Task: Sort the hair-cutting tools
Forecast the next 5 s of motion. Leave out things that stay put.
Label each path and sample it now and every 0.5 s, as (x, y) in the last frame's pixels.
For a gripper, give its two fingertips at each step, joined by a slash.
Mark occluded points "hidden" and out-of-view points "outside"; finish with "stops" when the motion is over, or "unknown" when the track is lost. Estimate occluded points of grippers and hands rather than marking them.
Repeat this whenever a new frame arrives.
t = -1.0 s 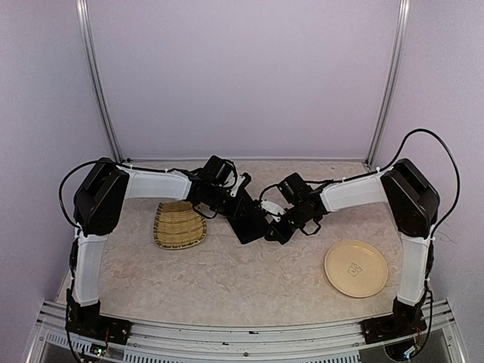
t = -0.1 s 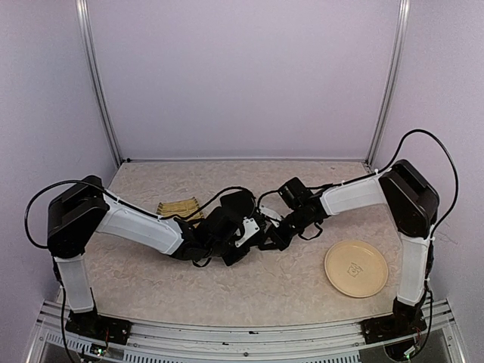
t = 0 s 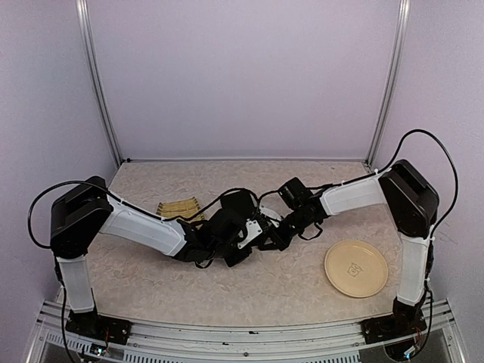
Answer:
black zippered case: (245, 219) (245, 219) (245, 219) (246, 220) (247, 220) (247, 221) (247, 221) (246, 222) (246, 229) (256, 247) (250, 243)
robot's left gripper: (242, 237)/(249, 249) (248, 237)/(251, 243) (252, 241)/(252, 242) (251, 255)/(251, 255) (247, 247)/(252, 260) (256, 231)/(263, 242) (263, 233)/(267, 242) (263, 237)/(263, 238) (260, 244)/(261, 245) (266, 275)/(266, 277) (248, 268)/(250, 276)
robot's right gripper: (260, 248)/(260, 248) (261, 249)/(261, 249) (264, 247)/(264, 247) (276, 239)/(276, 238) (275, 240)/(275, 240) (272, 242)/(272, 242) (272, 243)/(272, 242) (271, 243)/(271, 242) (272, 236)/(272, 236) (277, 227)/(277, 227) (281, 228)/(281, 227)

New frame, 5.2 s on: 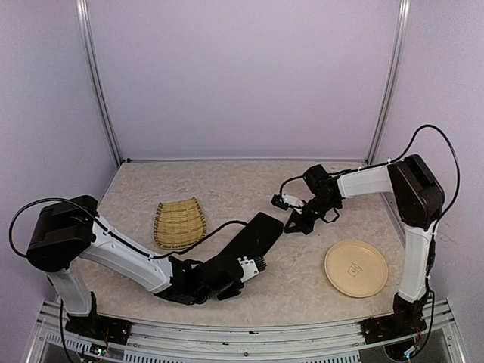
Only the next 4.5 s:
black zippered case: (249, 242) (245, 245) (241, 247) (242, 249) (244, 254) (247, 260) stops
robot's left gripper: (236, 265)/(241, 277) (250, 254)/(258, 267) (258, 247)/(264, 258) (263, 247)/(263, 248) (259, 258)/(259, 260) (261, 267)/(262, 268) (261, 267)/(261, 270) (255, 267)/(256, 278) (221, 237)/(225, 241) (144, 162)/(176, 165)
robot's right gripper: (286, 231)/(286, 230) (283, 247)/(283, 246) (284, 249)/(284, 249) (284, 249)/(284, 249) (289, 246)/(289, 246) (286, 243)/(286, 243) (288, 244)/(288, 236) (294, 238)/(295, 228) (309, 181)/(314, 171) (348, 145)/(370, 134)

